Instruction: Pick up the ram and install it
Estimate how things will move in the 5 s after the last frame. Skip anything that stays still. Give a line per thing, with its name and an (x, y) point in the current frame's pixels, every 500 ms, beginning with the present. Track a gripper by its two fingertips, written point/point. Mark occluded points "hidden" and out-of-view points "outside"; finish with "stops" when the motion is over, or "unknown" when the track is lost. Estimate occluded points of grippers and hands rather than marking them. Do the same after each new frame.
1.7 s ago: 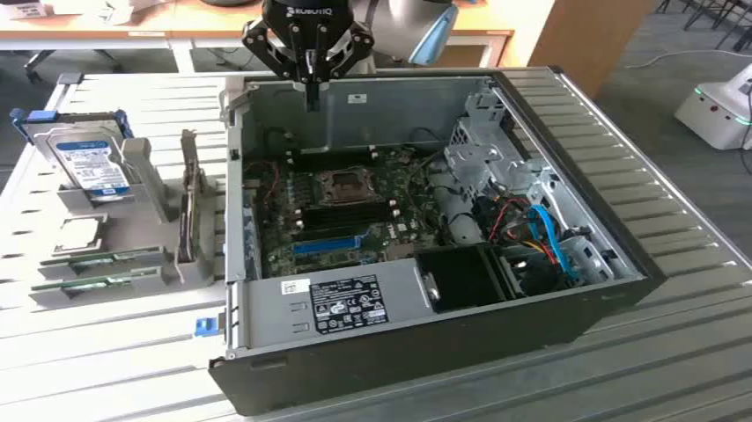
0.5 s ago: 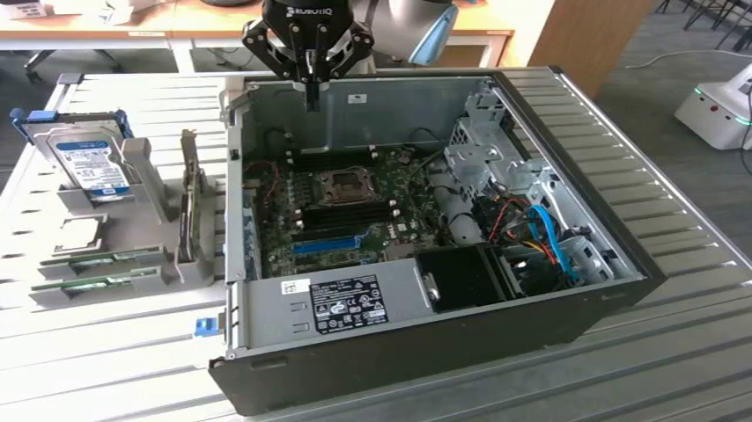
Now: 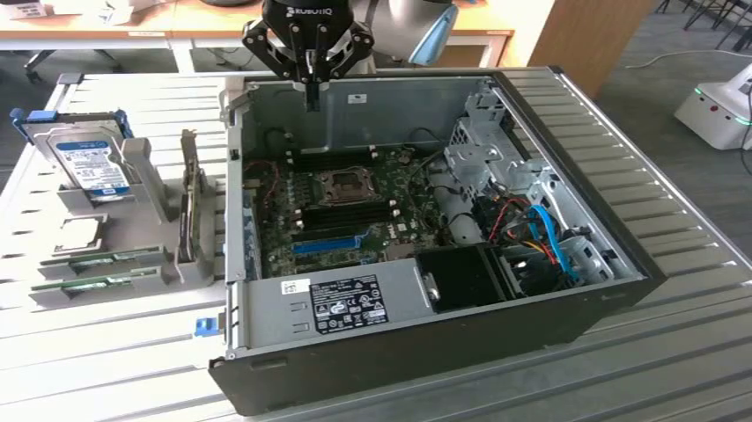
black two-finger Robotiq gripper: (309, 110)/(316, 110) (306, 110)/(313, 110) (299, 111)/(306, 111) (289, 111)/(296, 111) (278, 112)/(285, 112) (268, 112)/(275, 112) (257, 113)/(264, 113) (247, 114)/(254, 114) (235, 115)/(243, 115) (223, 116)/(231, 116) (210, 116)/(218, 116)

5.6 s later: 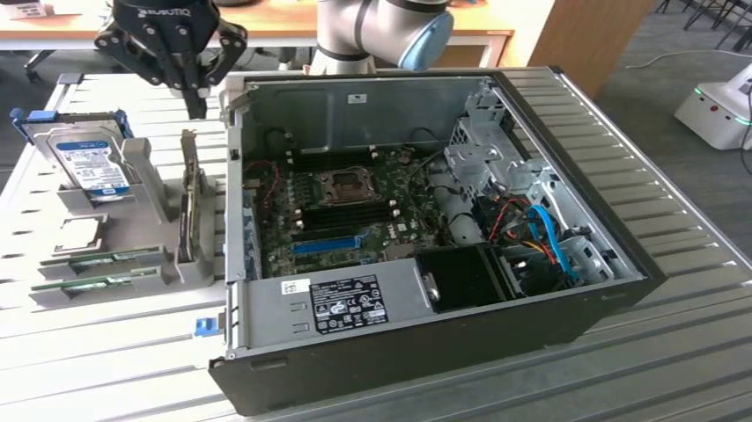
black two-finger Robotiq gripper: (194, 117)/(202, 117) (178, 119)/(186, 118) (162, 120)/(171, 119) (147, 121)/(156, 121) (133, 123)/(141, 122) (118, 124)/(127, 123) (105, 125)/(113, 124) (92, 126)/(100, 124) (82, 126)/(91, 125) stops

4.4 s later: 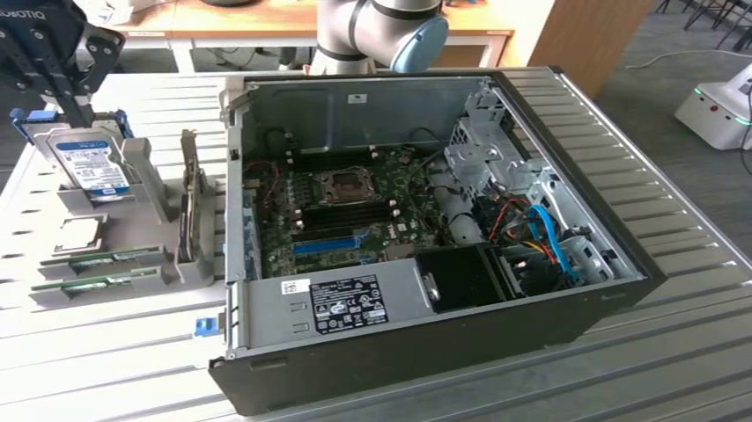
black two-finger Robotiq gripper: (78, 127)/(87, 125) (78, 127)/(87, 125) (77, 127)/(87, 126) (76, 128)/(86, 127) (74, 129)/(83, 127) (69, 129)/(78, 128) (62, 129)/(72, 128) (58, 130)/(68, 128) (54, 130)/(64, 129) (51, 131)/(60, 130) (48, 131)/(57, 130)

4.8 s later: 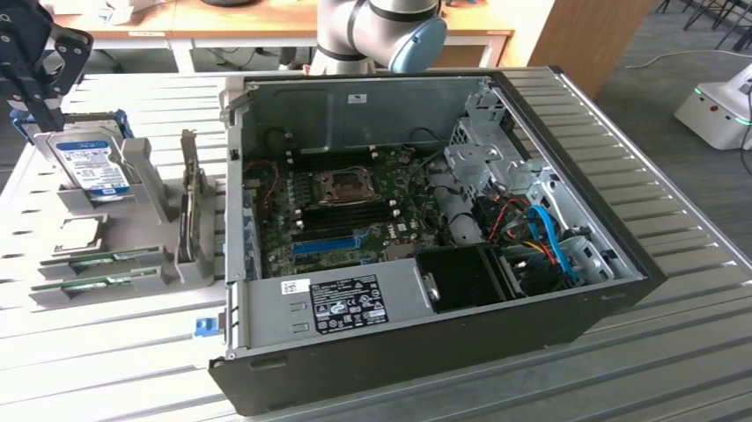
black two-finger Robotiq gripper: (48, 131)/(58, 130) (48, 131)/(57, 130) (47, 131)/(57, 130) (45, 133)/(54, 132) (40, 137)/(49, 136) stops

